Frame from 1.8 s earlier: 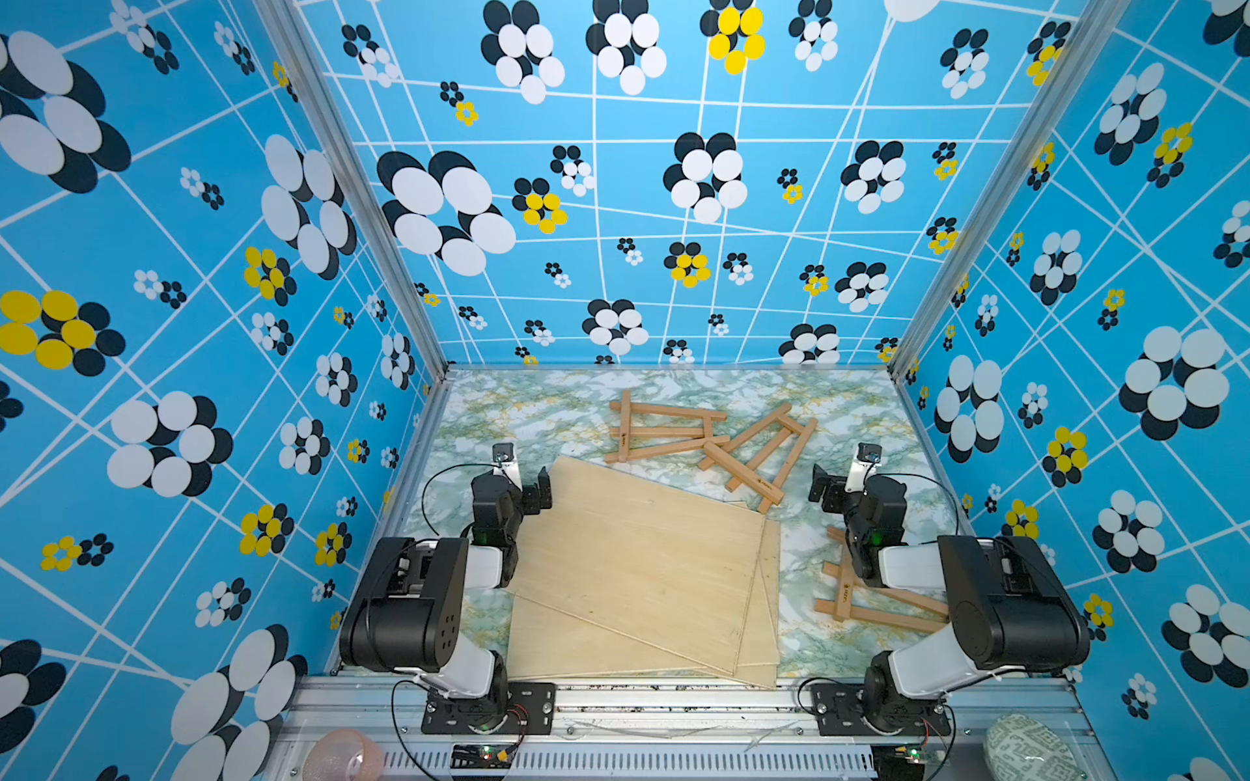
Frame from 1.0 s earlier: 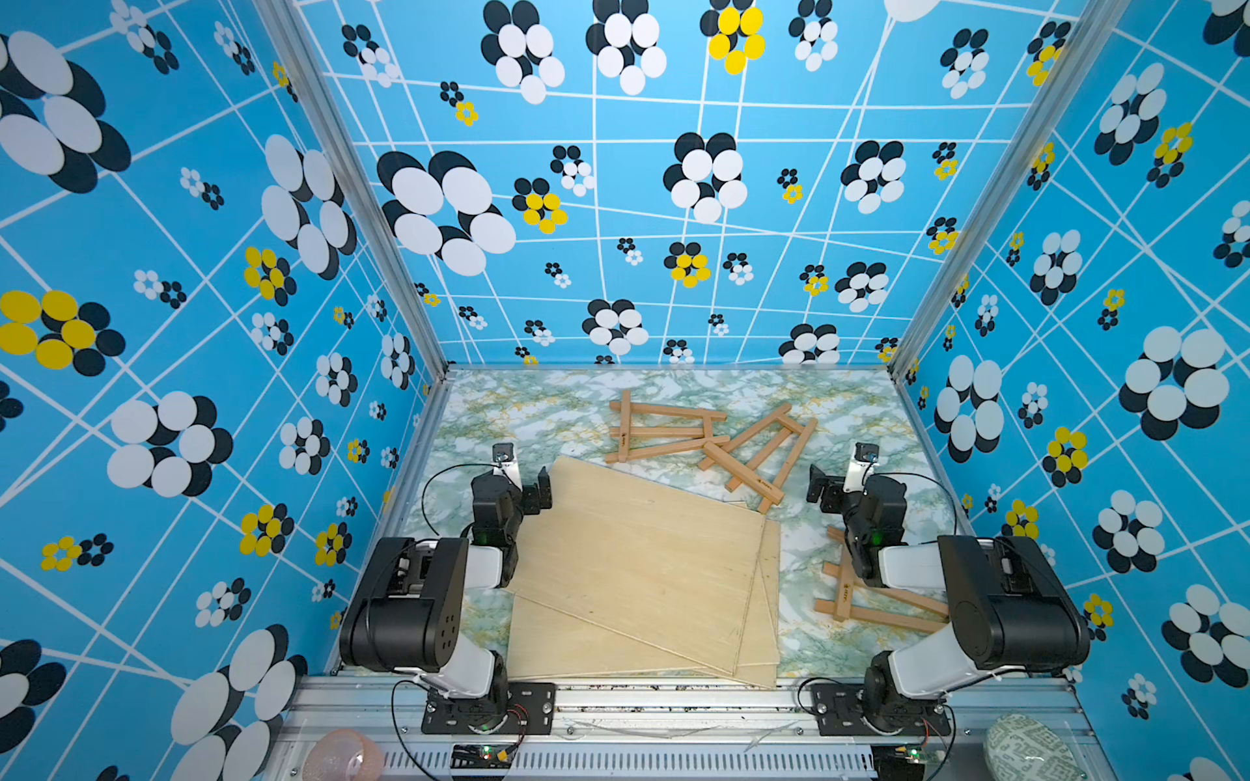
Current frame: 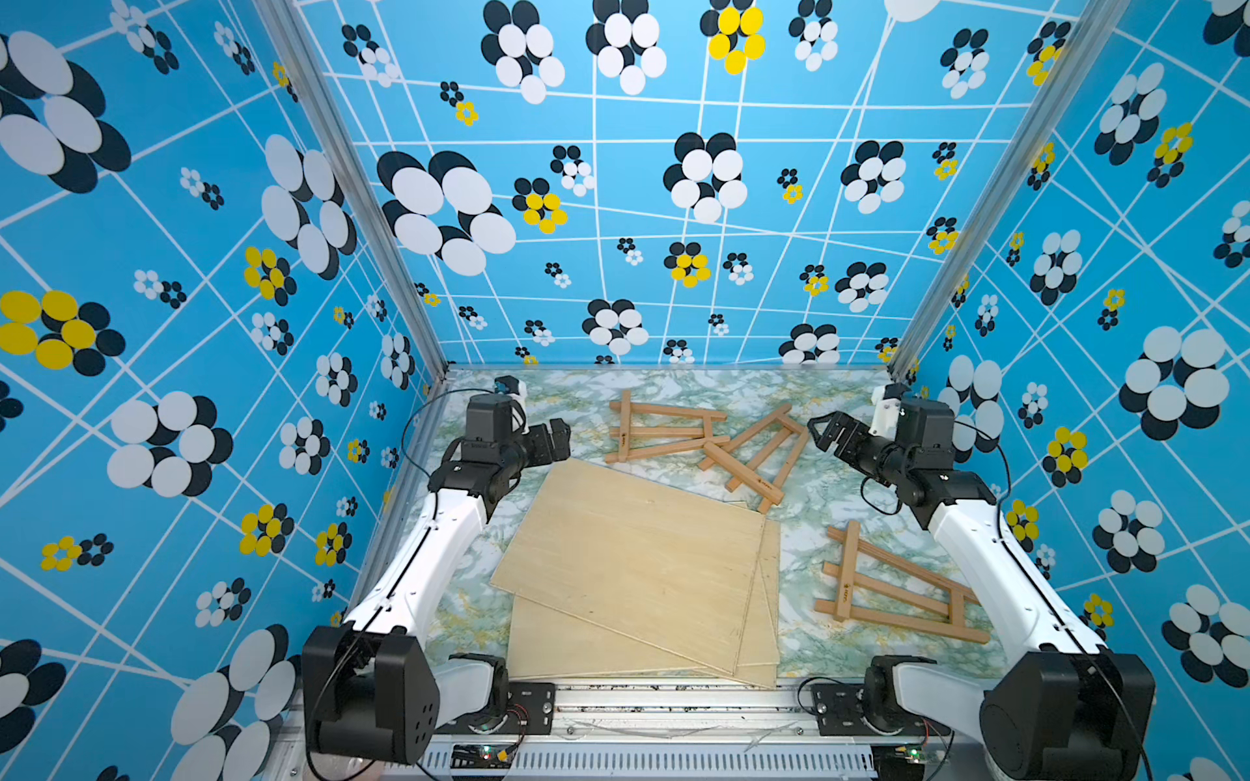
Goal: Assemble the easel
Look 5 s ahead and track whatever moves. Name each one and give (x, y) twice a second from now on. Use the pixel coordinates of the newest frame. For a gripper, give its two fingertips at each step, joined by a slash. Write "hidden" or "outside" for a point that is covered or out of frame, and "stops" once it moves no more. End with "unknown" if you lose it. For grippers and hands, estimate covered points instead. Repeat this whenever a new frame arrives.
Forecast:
small wooden easel: (660, 430) (660, 430) (660, 430) (660, 430) (660, 431) (655, 423) (645, 400) (637, 387) (616, 391) (579, 397) (549, 405)
robot's left gripper: (522, 436)/(568, 428) (598, 438)/(635, 438) (614, 439)/(642, 440) (620, 437)/(640, 438) (622, 440)/(631, 441) (616, 440)/(625, 440) (600, 408)/(610, 407) (593, 404)/(602, 401) (577, 421)/(584, 416) (548, 428)/(553, 422) (520, 445)/(524, 438)
robot's right gripper: (811, 422)/(847, 443) (776, 451)/(809, 474) (762, 457)/(794, 481) (757, 462)/(789, 486) (755, 463)/(787, 486) (749, 465)/(781, 486) (734, 460)/(766, 480) (700, 445)/(734, 457) (668, 438)/(701, 444) stops

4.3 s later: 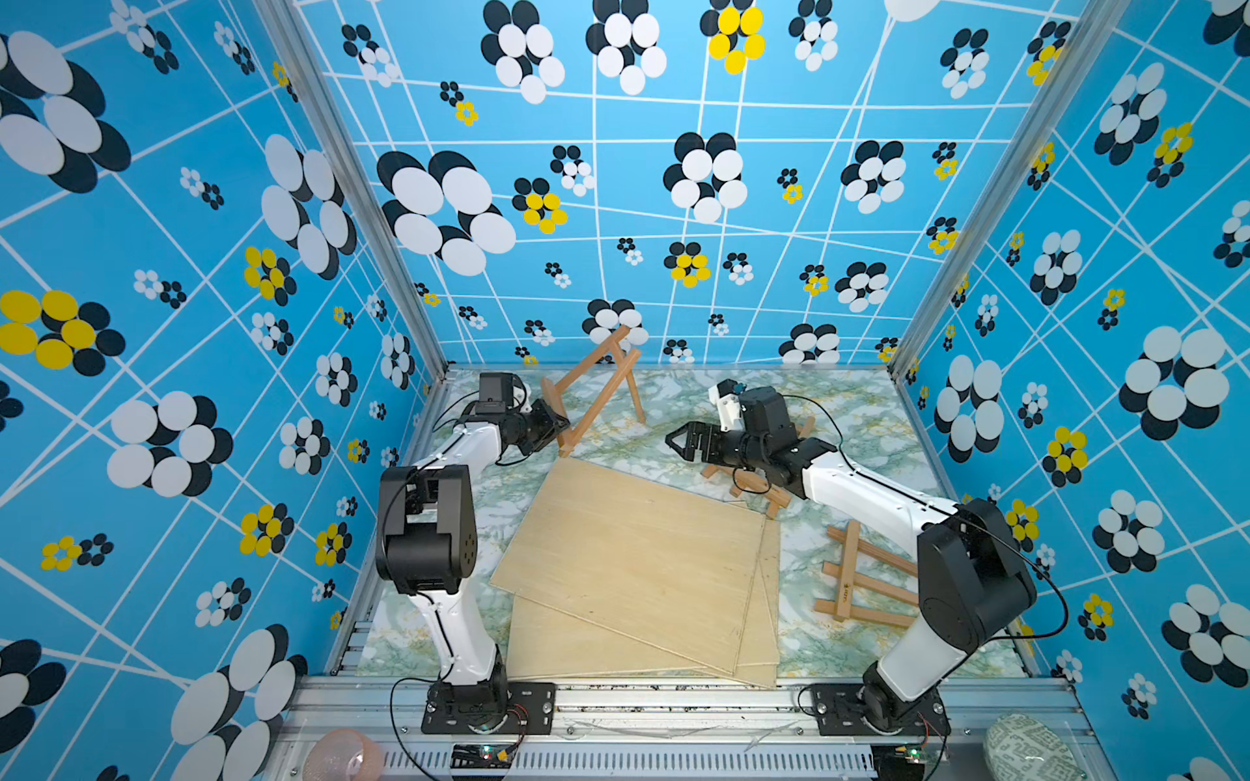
small wooden easel: (592, 394) (561, 402) (530, 409) (508, 416) (498, 420) stops
robot's left gripper: (562, 427)/(568, 421) (525, 439)/(529, 432) (515, 458)/(518, 451) (510, 470)/(512, 463) (505, 475)/(506, 467) (506, 475)/(506, 468) (505, 496)/(510, 470) (495, 478)/(516, 451) (504, 478)/(539, 462) (510, 467)/(548, 464) (510, 448)/(548, 450)
robot's right gripper: (667, 438)/(700, 444) (667, 446)/(701, 451) (666, 444)/(700, 449) (666, 447)/(701, 450) (667, 450)/(702, 454) (668, 453)/(703, 456) (669, 458)/(704, 461) (673, 456)/(708, 459) (685, 462)/(721, 465) stops

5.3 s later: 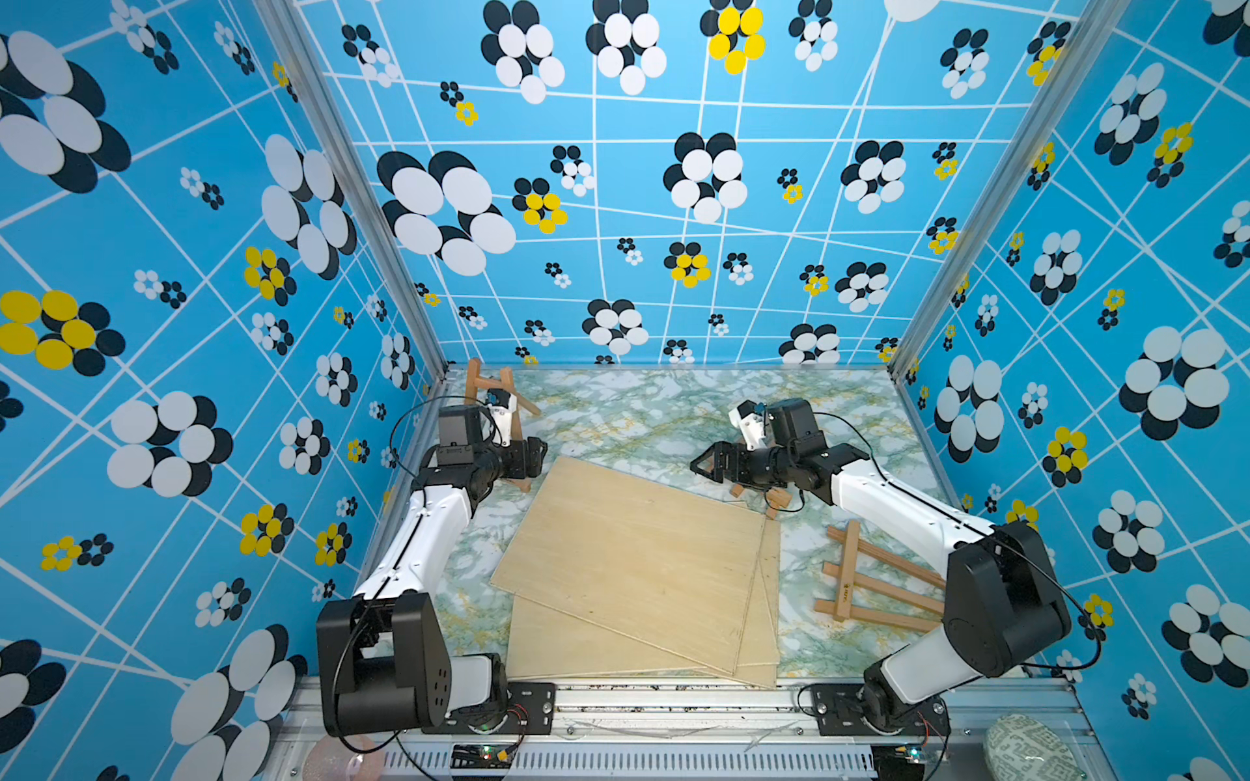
robot's left gripper: (508, 444)/(546, 447) (505, 439)/(543, 442) (506, 432)/(539, 435) (505, 435)/(533, 437) (515, 432)/(531, 433) (529, 424)/(543, 425) (527, 420)/(553, 423) (523, 416)/(557, 415) (531, 500)/(569, 494) (528, 523)/(566, 517) (526, 517)/(563, 513)
robot's right gripper: (692, 466)/(724, 473) (691, 466)/(723, 474) (690, 467)/(721, 476) (690, 466)/(721, 476) (689, 468)/(720, 479) (689, 468)/(720, 479) (689, 467)/(720, 477) (710, 474)/(746, 483) (732, 529)/(771, 541) (732, 547)/(769, 564) (734, 543)/(769, 561)

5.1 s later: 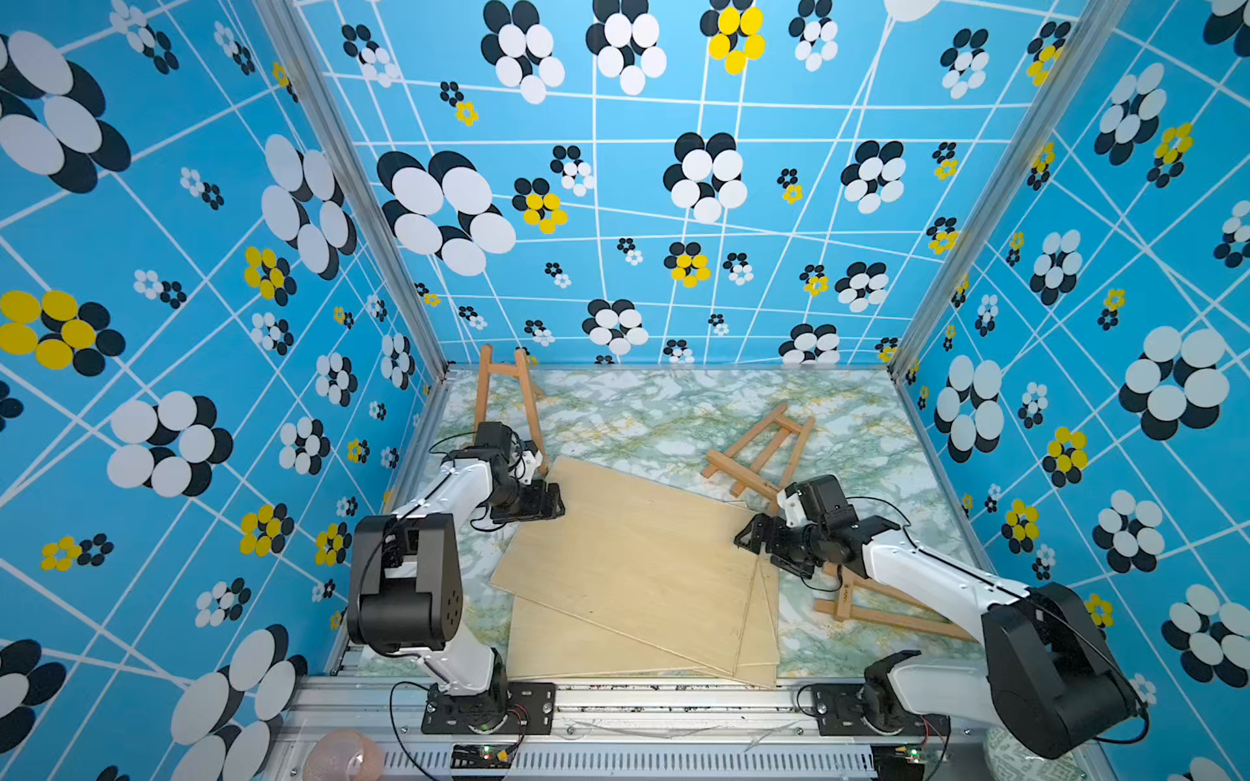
plywood board: (639, 558) (639, 558) (635, 555) (633, 553) (634, 556) (645, 548) (648, 543) (650, 539) (649, 534) (636, 524) (615, 510)
robot's left gripper: (527, 516)/(563, 512) (530, 510)/(565, 507) (518, 515)/(555, 513) (526, 515)/(561, 512) (530, 512)/(564, 510) (536, 511)/(569, 507) (541, 511)/(573, 505) (539, 507)/(570, 499) (531, 498)/(565, 489) (509, 491)/(542, 484) (491, 476)/(522, 468)
robot's right gripper: (736, 540)/(770, 559) (729, 522)/(759, 539) (727, 517)/(756, 533) (726, 514)/(752, 529) (734, 523)/(755, 536) (733, 504)/(746, 517) (733, 505)/(739, 509) (735, 503)/(738, 505) (737, 501)/(740, 501) (724, 497)/(725, 495) (708, 490)/(709, 487)

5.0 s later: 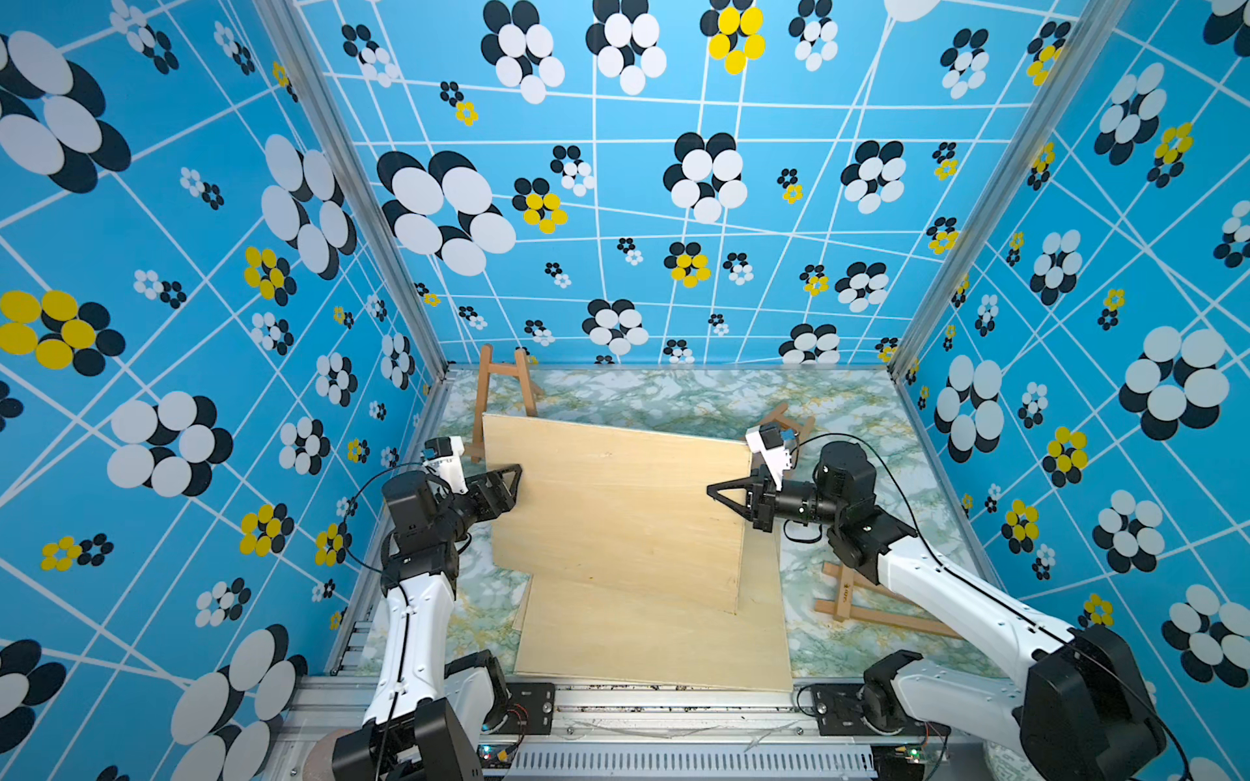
plywood board: (615, 510) (590, 500) (596, 506) (599, 507) (598, 508) (590, 508) (588, 508) (585, 509) (582, 511) (577, 510) (571, 488)
robot's left gripper: (491, 476)/(522, 468) (521, 470)/(545, 471) (481, 460)/(514, 454) (436, 486)/(477, 461) (465, 432)/(510, 427) (578, 402)/(603, 448) (582, 447)/(592, 486) (554, 471)/(562, 501) (549, 493)/(555, 515) (552, 501)/(552, 506) (551, 474)/(551, 479)
robot's right gripper: (708, 490)/(709, 487) (676, 475)/(677, 473) (688, 487)/(688, 484) (694, 494)/(694, 490) (693, 493)/(693, 489) (687, 495)/(688, 491) (686, 496)/(686, 492) (685, 498)/(685, 493) (687, 494)/(686, 490) (687, 490)/(685, 485) (688, 474)/(688, 469)

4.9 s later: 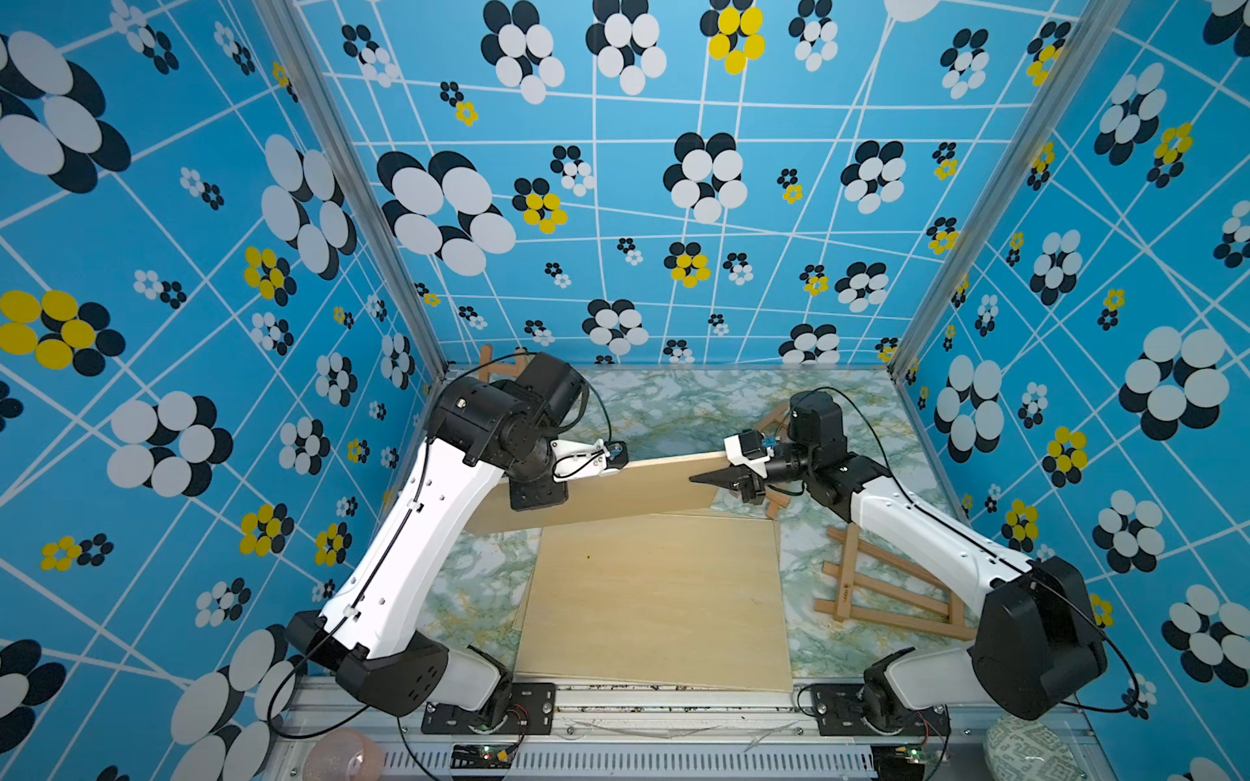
plywood board: (574, 494) (560, 463) (547, 463) (540, 456) (539, 445) (537, 437) (541, 424) (545, 415) (548, 406) stops
robot's left gripper: (554, 482)/(555, 488) (531, 455)/(531, 461) (516, 456)/(516, 462) (515, 445)/(515, 451) (519, 431)/(519, 438) (519, 422)/(519, 429) (521, 389)/(525, 411) (514, 333)/(538, 372) (479, 326)/(520, 355) (471, 399)/(510, 406) (481, 460)/(512, 449)
robot's right gripper: (690, 480)/(689, 475) (672, 463)/(672, 458) (651, 465)/(652, 460) (645, 457)/(645, 452) (642, 448)/(643, 443) (639, 441)/(640, 436) (632, 435)/(633, 431) (625, 424)/(627, 420) (627, 412)/(629, 409) stops

